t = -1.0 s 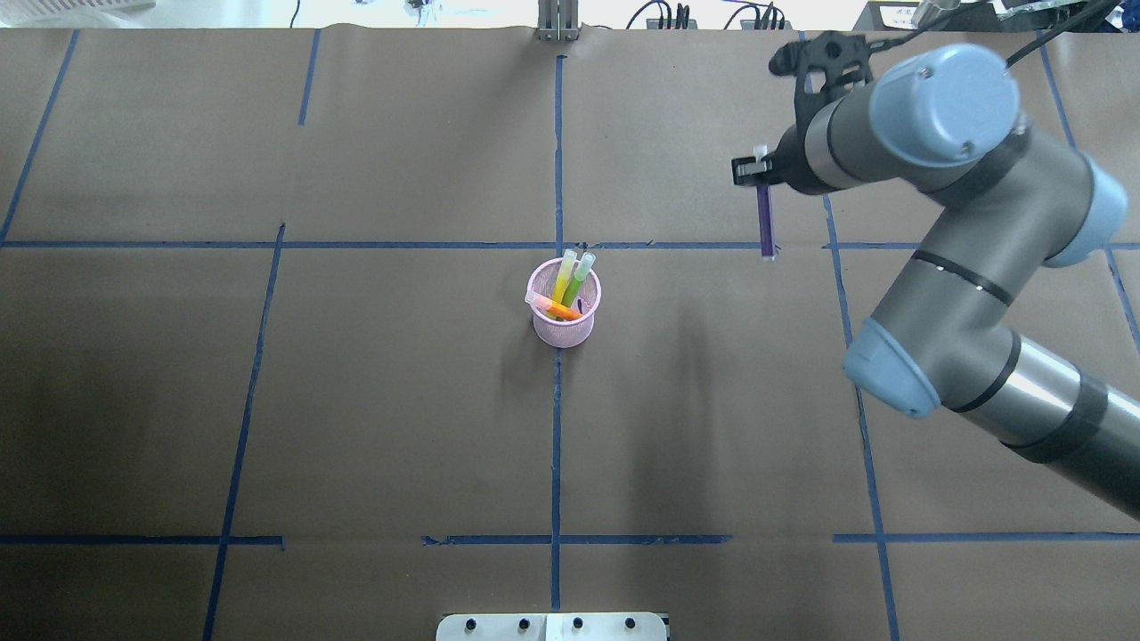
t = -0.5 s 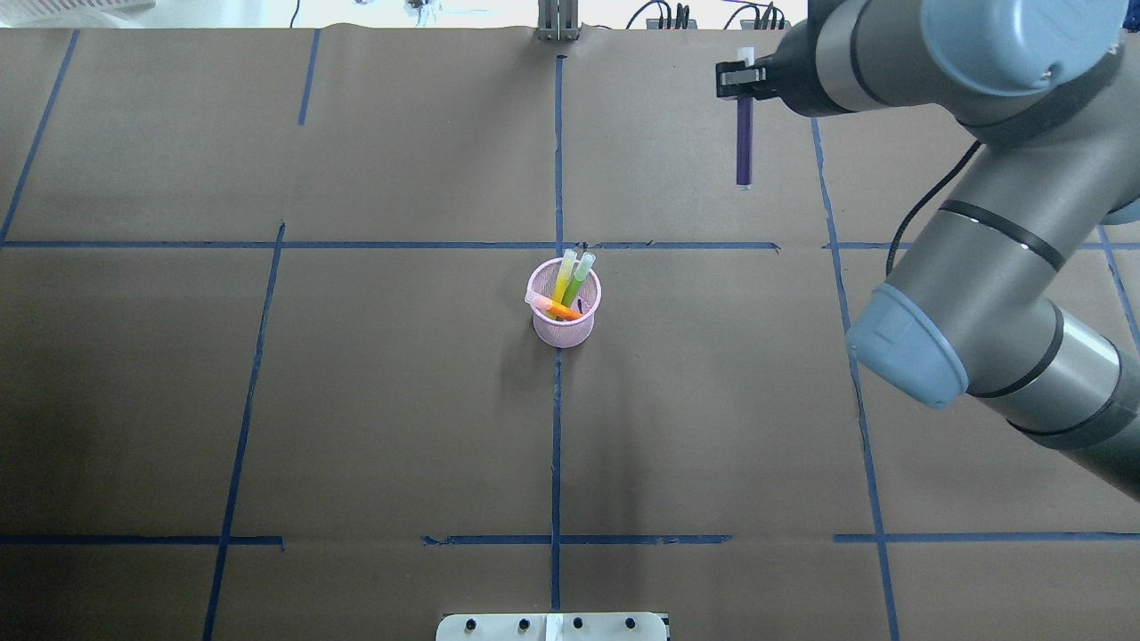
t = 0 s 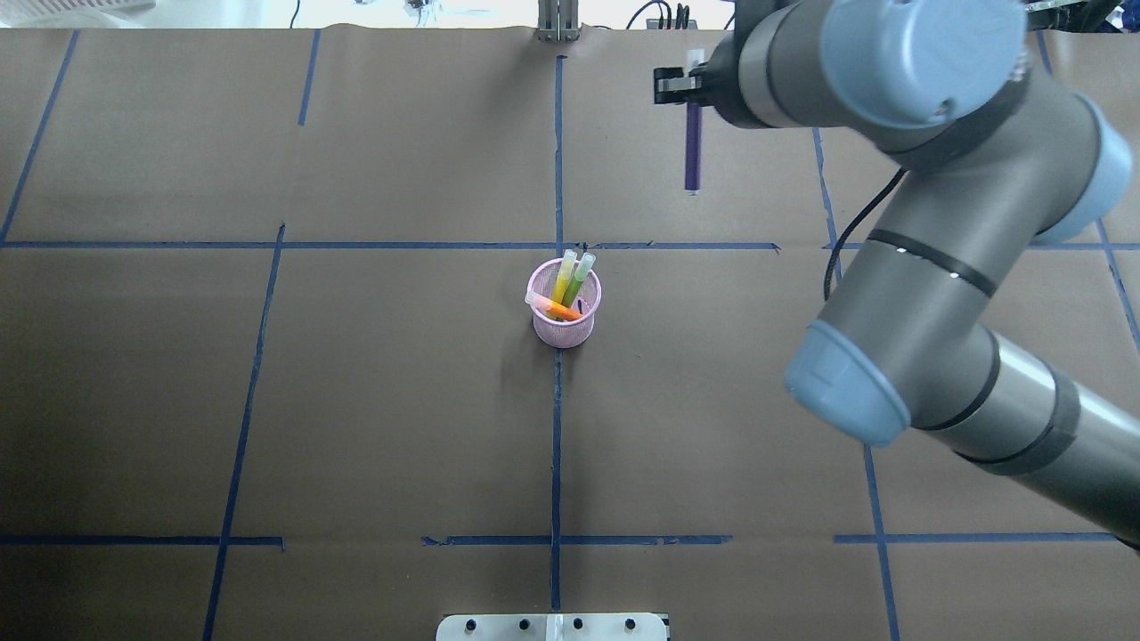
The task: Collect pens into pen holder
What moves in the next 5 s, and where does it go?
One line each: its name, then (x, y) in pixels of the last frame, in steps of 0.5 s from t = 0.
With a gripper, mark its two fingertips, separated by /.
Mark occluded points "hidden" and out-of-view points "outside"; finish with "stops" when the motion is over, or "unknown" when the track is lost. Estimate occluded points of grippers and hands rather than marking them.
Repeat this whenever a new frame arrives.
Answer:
purple pen with clear cap: (693, 123) hidden hidden hidden hidden hidden (561, 283) stops
robot's right gripper: (662, 95)/(677, 95) (578, 126)/(594, 125) (544, 174)/(558, 172) (548, 219)/(561, 217) (555, 243)/(570, 241) (535, 245)/(585, 239) (567, 220)/(644, 214) (732, 178)/(807, 170) (924, 192)/(992, 177) (1097, 188)/outside outside

